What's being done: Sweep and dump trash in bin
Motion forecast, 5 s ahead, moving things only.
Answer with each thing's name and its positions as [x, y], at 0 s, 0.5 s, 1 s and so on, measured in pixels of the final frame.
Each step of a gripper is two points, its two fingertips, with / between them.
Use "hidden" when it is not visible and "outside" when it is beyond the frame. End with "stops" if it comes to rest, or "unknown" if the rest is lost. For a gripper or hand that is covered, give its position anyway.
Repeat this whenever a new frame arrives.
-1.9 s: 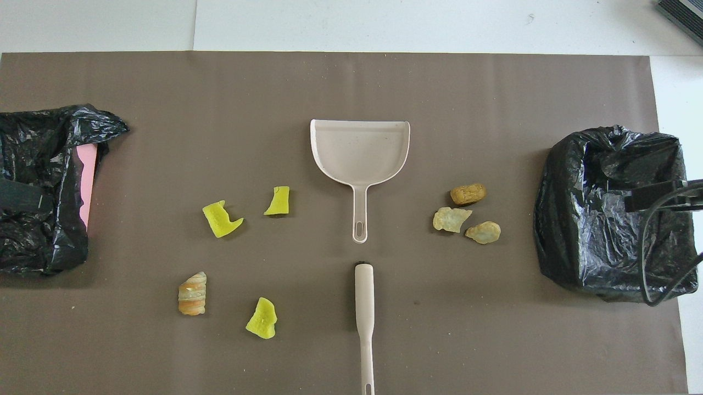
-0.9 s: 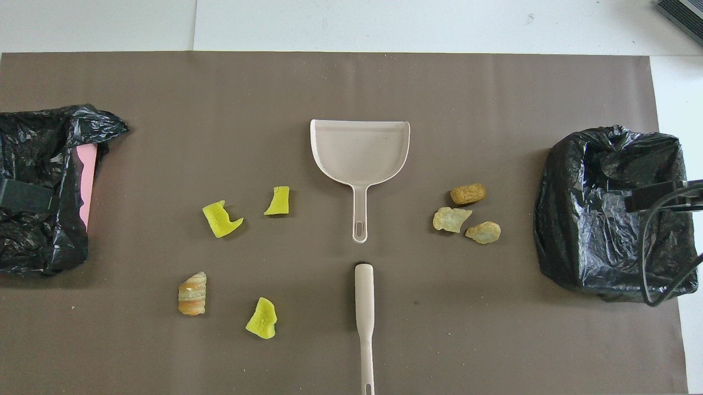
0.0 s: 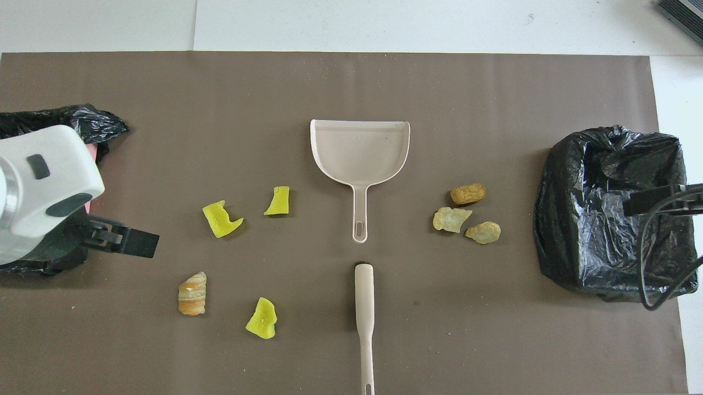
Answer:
beige hand brush: [365, 324] [365, 324] [365, 324] [365, 324] [365, 324] [370, 325] [354, 325] [299, 322] [227, 327] [174, 334] [168, 335]
robot's left gripper: [145, 242]/[80, 226] [274, 274]/[217, 265] [350, 334]/[299, 327] [385, 367]/[341, 362] [385, 365]/[344, 361] [372, 368]/[360, 366] [357, 369]/[345, 368] [295, 373]/[282, 370] [226, 376]/[211, 376] [187, 364]/[172, 369] [186, 371]/[172, 378]
robot's right gripper: [689, 206]/[629, 207] [686, 207]/[626, 208] [685, 208]/[625, 209] [685, 208]/[625, 210] [685, 209]/[625, 210] [685, 209]/[625, 211] [685, 209]/[625, 211] [658, 200]/[598, 204] [521, 176]/[469, 179] [424, 188]/[380, 184] [377, 209]/[336, 206]

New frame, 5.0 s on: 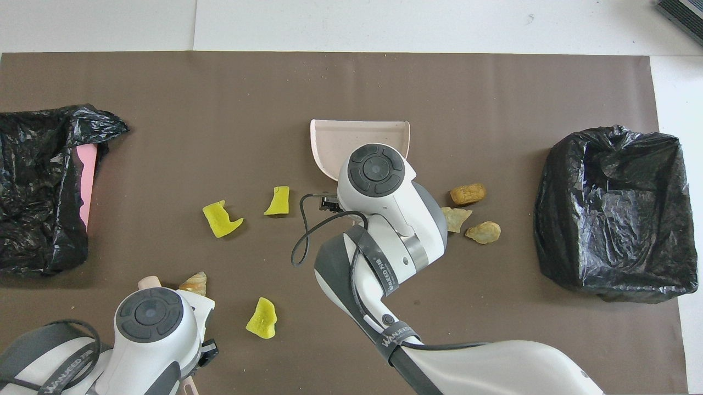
beige dustpan: [360, 158] [360, 158] [358, 157] [362, 157] [380, 201] [379, 246] [358, 253] [350, 255] stops
beige hand brush: [168, 335] [210, 317] [219, 306] [198, 284] [207, 274] [238, 275] [223, 261] [232, 246] [275, 257] [302, 269] [289, 280]
curved yellow scrap: [221, 221] [221, 221] [221, 221] [221, 221] [225, 221] [257, 224] [257, 224] [262, 225] [301, 246] [332, 263] [341, 269]
small yellow scrap: [279, 202] [279, 202] [279, 202] [279, 202] [279, 202] [279, 202] [279, 202] [282, 203] [308, 217] hidden hidden
striped bread piece: [192, 294] [224, 280] [245, 272] [249, 270] [251, 270] [264, 269] [264, 269] [264, 269] hidden [271, 278] [271, 278]
robot's left gripper: [188, 370]/[174, 376] [231, 345]/[219, 351] [244, 339]/[230, 343] [201, 313]/[188, 318] [221, 304]/[208, 308] [250, 310]/[238, 311] [230, 302]/[217, 304] [233, 275]/[221, 275] [269, 290]/[257, 286] [306, 314]/[295, 309] [285, 311]/[272, 307]
robot's right gripper: [376, 209]/[335, 206] [376, 207]/[340, 204] [365, 207]/[351, 206] [384, 203]/[371, 207] [437, 237]/[427, 248] [442, 262]/[437, 276] [416, 267]/[411, 280] stops

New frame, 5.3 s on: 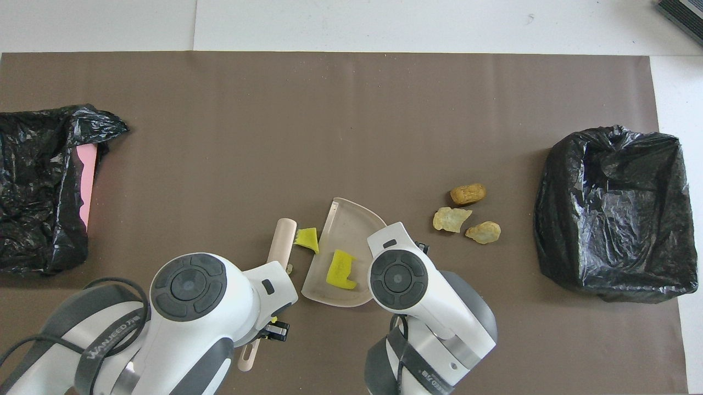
beige dustpan: [351, 257] [351, 258] [351, 258] [351, 258] [351, 258] [351, 258] [351, 258] [352, 258] [384, 248] [452, 229] [587, 209]
beige hand brush: [270, 287] [221, 316] [231, 357] [257, 344] [274, 315] [300, 311] [312, 305] [295, 295] [292, 305] [303, 334] [329, 368]
curved yellow scrap: [342, 270] [342, 272] [342, 272] [342, 272] [342, 272] [351, 271] [367, 268] [368, 268] [399, 259] [465, 241] [597, 226]
small yellow scrap: [305, 238] [305, 238] [305, 238] [305, 238] [312, 238] [342, 232] [365, 225] [365, 225] [395, 215] [459, 195] [593, 175]
wide yellow scrap: [263, 319] [263, 319] [263, 319] [268, 311] [291, 290] [323, 289] [342, 290] [335, 286] [360, 274] [420, 258] [547, 241]
striped bread piece: [271, 278] [271, 278] [271, 278] [274, 272] [290, 254] [327, 248] [351, 246] [352, 246] [381, 236] [443, 217] [573, 197]
robot's left gripper: [264, 329]/[251, 326] [230, 357]/[216, 360] outside [286, 367]/[276, 376] [294, 342]/[282, 348] [307, 349]/[295, 349] [325, 346]/[312, 344] [292, 327]/[279, 327] [287, 331]/[275, 331] [310, 374]/[297, 375] outside
robot's right gripper: [414, 268]/[410, 282] [414, 268]/[410, 282] [415, 268]/[411, 281] [415, 268]/[411, 281] [415, 268]/[411, 281] [415, 268]/[411, 281] [415, 268]/[411, 281] [415, 268]/[411, 281] [437, 265]/[433, 279] [521, 246]/[516, 262] [674, 238]/[667, 254]

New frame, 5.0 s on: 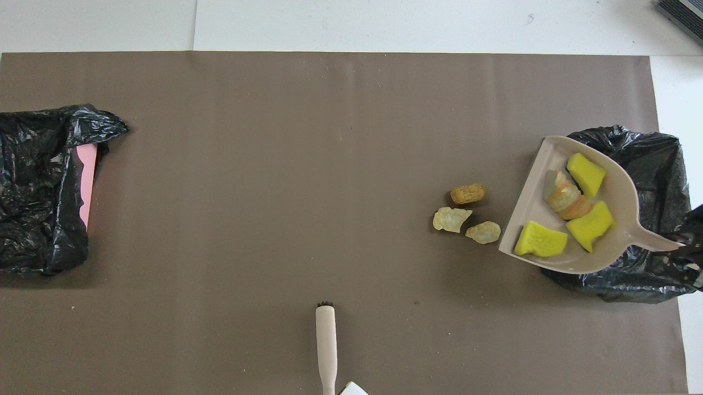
beige dustpan: [581, 208] [675, 215] [679, 219] [678, 223] [677, 224] [680, 219] [683, 219] [681, 219] [679, 219] [666, 219] [692, 217]
curved yellow scrap: [590, 226] [691, 233] [687, 231] [683, 232] [679, 231] [680, 230] [682, 238] [668, 242] [653, 246] hidden [650, 249]
small yellow scrap: [587, 174] [686, 179] [669, 185] [652, 192] [649, 197] [656, 199] [660, 207] hidden hidden hidden [659, 212]
wide yellow scrap: [540, 240] [642, 250] [646, 254] [648, 260] [642, 265] [641, 261] stops
striped bread piece: [566, 196] [668, 204] [660, 209] [649, 216] [620, 234] [600, 246] stops
robot's left gripper: outside outside outside outside [347, 357]/[301, 359] [303, 276]/[253, 276] [262, 223]/[208, 222] [140, 180]/[79, 177] [61, 210]/outside [47, 213]/outside [47, 220]/outside
robot's right gripper: [664, 237]/[657, 253] outside outside outside outside outside outside outside outside outside outside

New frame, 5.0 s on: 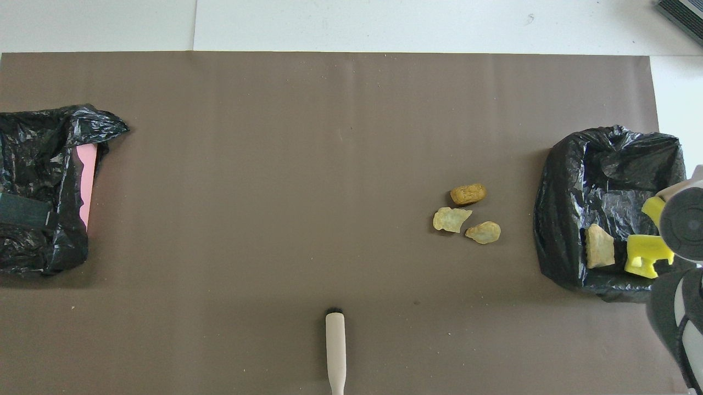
beige dustpan: [694, 217] [697, 222] [701, 214] [687, 223] [632, 208] [491, 162] [417, 150] [377, 152] [346, 157] [336, 162] [333, 163]
small yellow scrap: [659, 212] [650, 218] [636, 203] [636, 203] hidden hidden [636, 203] stops
robot's left gripper: [47, 220]/outside [45, 216]/outside [37, 213]/outside [41, 214]/outside [42, 213]/outside [39, 212]/outside [40, 211]/outside [33, 211]/outside stops
robot's right gripper: outside outside outside outside [692, 201]/[686, 221] [548, 203]/[535, 217] [441, 205]/[426, 211] [367, 209]/[353, 210] [347, 214]/[333, 214] [340, 214]/[325, 213] [352, 220]/[308, 220]

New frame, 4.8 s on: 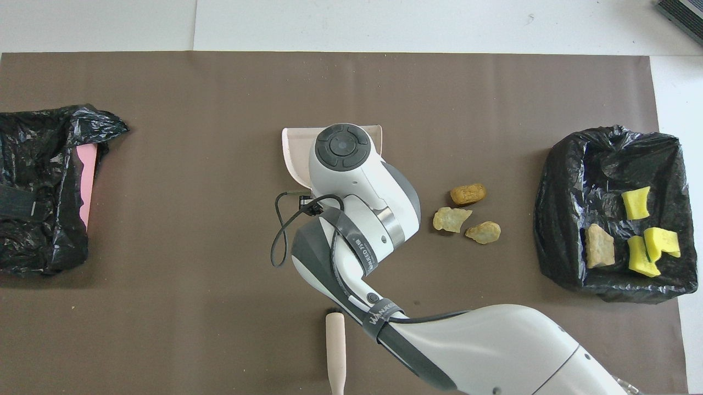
beige hand brush: [336, 371] [336, 371] [336, 371] [336, 371] [336, 371] [335, 371] [349, 366] [405, 334] [462, 284] [526, 224] [529, 223]
robot's left gripper: [32, 211]/outside [32, 211]/outside [32, 211]/outside [32, 211]/outside [58, 214]/outside [237, 217]/[175, 214] [317, 223]/[266, 222] [352, 219]/[309, 220] [353, 217]/[312, 218] [341, 215]/[319, 215] [329, 209]/[316, 208]
robot's right gripper: [350, 211]/[315, 212] [355, 263]/[309, 266] [352, 357]/[308, 363] outside outside outside outside [418, 383]/[405, 385] [501, 303]/[488, 305] [555, 256]/[542, 259] [536, 263]/[524, 266]

